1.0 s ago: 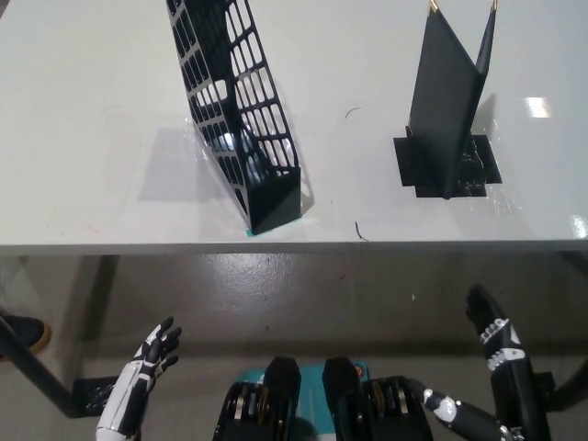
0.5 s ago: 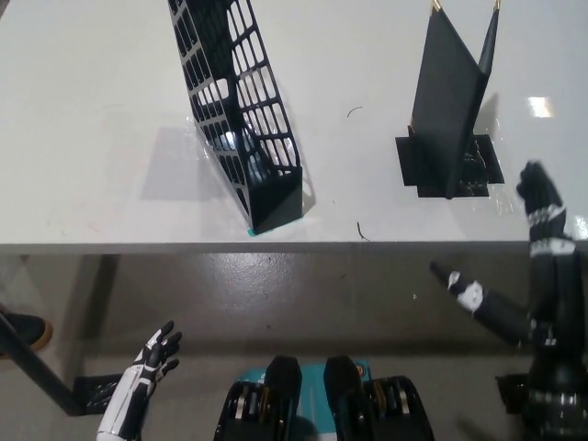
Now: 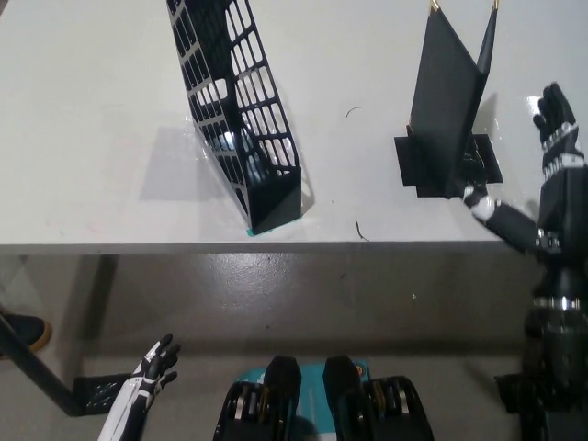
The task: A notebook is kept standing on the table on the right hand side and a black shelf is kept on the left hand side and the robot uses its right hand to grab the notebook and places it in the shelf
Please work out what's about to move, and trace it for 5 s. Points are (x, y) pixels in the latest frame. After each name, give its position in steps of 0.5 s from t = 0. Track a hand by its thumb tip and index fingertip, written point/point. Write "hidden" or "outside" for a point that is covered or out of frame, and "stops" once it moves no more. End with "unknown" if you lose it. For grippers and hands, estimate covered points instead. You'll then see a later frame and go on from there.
black notebook: (450, 94) (450, 94) (450, 89) (428, 90) (420, 85) (434, 60) (406, 17) (304, 3) (265, 18) (262, 38) (254, 68)
right robot hand: (453, 182)/(555, 85) (433, 127)/(522, 47) (435, 79)/(499, 45) (449, 53)/(483, 51) (453, 42)/(489, 44) (475, 30)/(518, 32) outside outside (268, 0)/(317, 0) (246, 0)/(299, 0) (230, 3)/(282, 0)

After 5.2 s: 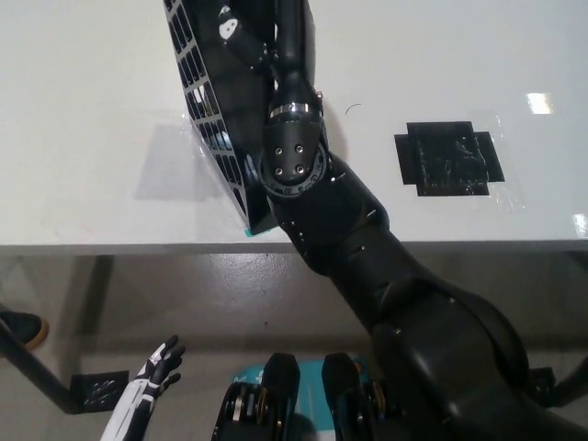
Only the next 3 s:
black notebook: (250, 83) (240, 120) stops
left robot hand: (180, 376)/(176, 337) (180, 378)/(176, 338) (180, 378)/(176, 338) (180, 379)/(176, 339) (180, 374)/(176, 335) (180, 367)/(176, 328) (179, 363)/(175, 324)
right robot hand: (225, 6)/(276, 0) (170, 28)/(257, 0) outside (358, 24)/(488, 0) (400, 233)/(496, 154) (406, 345)/(477, 260) (403, 362)/(466, 284)

